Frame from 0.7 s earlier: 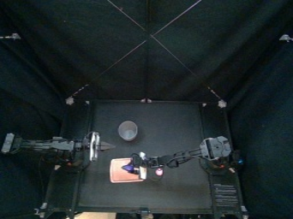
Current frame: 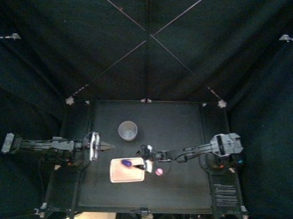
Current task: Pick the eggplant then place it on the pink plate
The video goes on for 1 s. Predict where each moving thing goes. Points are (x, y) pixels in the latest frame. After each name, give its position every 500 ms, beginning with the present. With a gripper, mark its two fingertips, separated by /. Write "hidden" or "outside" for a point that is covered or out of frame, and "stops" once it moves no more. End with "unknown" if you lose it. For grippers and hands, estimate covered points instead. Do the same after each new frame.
purple eggplant: (126, 163) (118, 173) (114, 176)
right gripper: (133, 166)/(136, 154) (157, 156)/(156, 145) (173, 155)/(173, 144)

